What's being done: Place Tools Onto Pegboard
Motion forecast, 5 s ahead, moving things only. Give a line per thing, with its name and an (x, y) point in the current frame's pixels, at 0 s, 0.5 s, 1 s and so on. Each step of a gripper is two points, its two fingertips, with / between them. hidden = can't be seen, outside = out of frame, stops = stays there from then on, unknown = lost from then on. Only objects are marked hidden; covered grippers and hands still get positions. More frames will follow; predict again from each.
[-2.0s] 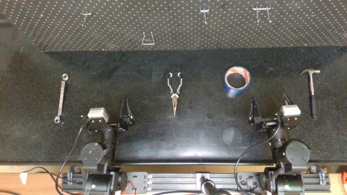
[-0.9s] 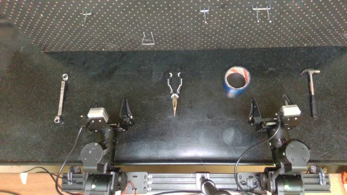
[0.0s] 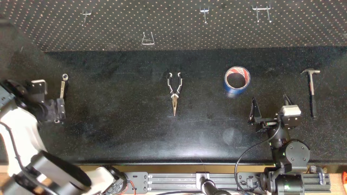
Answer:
silver wrench: (61, 99) (61, 99) (60, 96) (37, 68) (91, 52) (78, 51) (86, 58) (86, 50) (96, 34) stops
left gripper: (43, 102)/(69, 101) (52, 97)/(71, 97) (58, 94)/(63, 94) (34, 68)/(40, 67) (87, 51)/(93, 51) (74, 51)/(80, 50) (82, 57)/(88, 56) (81, 52)/(89, 51) (80, 56)/(109, 55) (139, 77)/(167, 77) (154, 81)/(181, 81)

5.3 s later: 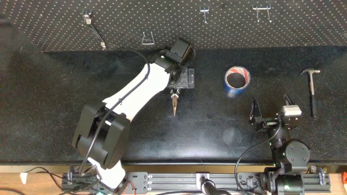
black and white pliers: (175, 92) (175, 92) (175, 92) (175, 92) (175, 92) (175, 92) (175, 92) (175, 92) (172, 88) (157, 71) (141, 53)
left gripper: (162, 83)/(189, 83) (162, 85)/(189, 85) (163, 84)/(190, 84) (162, 85)/(189, 85) (162, 85)/(189, 85) (162, 85)/(189, 85) (165, 85)/(185, 85) (168, 85)/(183, 85) (164, 82)/(180, 81) (149, 64)/(165, 63) (133, 47)/(151, 45)

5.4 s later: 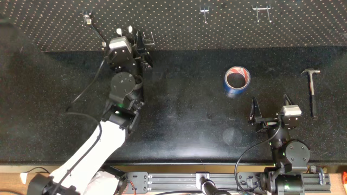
black and white pliers: (129, 40) (131, 34) (133, 28) (137, 26) (139, 28) (143, 34) (145, 38) stops
left gripper: (120, 34)/(139, 30) (123, 28)/(141, 24) (125, 22)/(143, 18) (129, 21)/(146, 17) (131, 22)/(148, 18) (116, 29)/(142, 26) (104, 48)/(135, 45) (98, 85)/(127, 81) (94, 100)/(123, 96) stops
right gripper: (254, 97)/(285, 94) (254, 97)/(285, 94) (254, 97)/(285, 94) (254, 97)/(285, 94) (254, 97)/(285, 94) (254, 97)/(285, 94) (254, 97)/(285, 94) (254, 97)/(285, 94) (254, 97)/(285, 94) (254, 97)/(285, 94) (247, 82)/(278, 79)

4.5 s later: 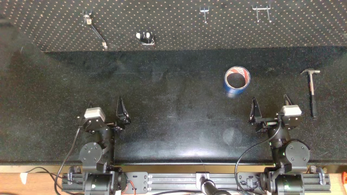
blue tape roll: (237, 80) (237, 80) (237, 80) (237, 80) (237, 80) (237, 73) (232, 40) (218, 21) (210, 19) (205, 21) (205, 21)
right gripper: (254, 97)/(285, 94) (247, 82)/(278, 79) (240, 67)/(271, 65) (220, 70)/(248, 68) (221, 80)/(247, 77) (224, 74)/(248, 72) (218, 42)/(244, 39) (202, 24)/(229, 20) (196, 21)/(222, 16) (199, 28)/(225, 24) (239, 58)/(266, 56)

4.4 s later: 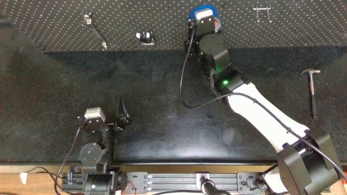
black-handled hammer: (312, 92) hidden hidden (312, 92) (312, 92) (309, 91) (326, 45) (276, 37) (265, 36) (262, 27) (260, 22)
right gripper: (191, 22)/(216, 17) (231, 52)/(258, 50) (271, 82)/(300, 82) (294, 95)/(320, 95) (293, 97)/(317, 97) (306, 97)/(312, 97) (319, 54)/(326, 55) (272, 45)/(279, 45) (262, 44)/(269, 44) (254, 44)/(274, 43) (251, 64)/(281, 62)

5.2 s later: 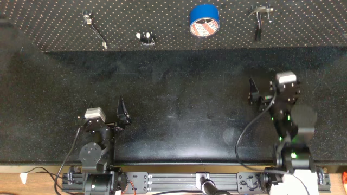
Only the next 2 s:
right gripper: (251, 77)/(282, 75) (251, 87)/(282, 83) (250, 96)/(281, 92) stops

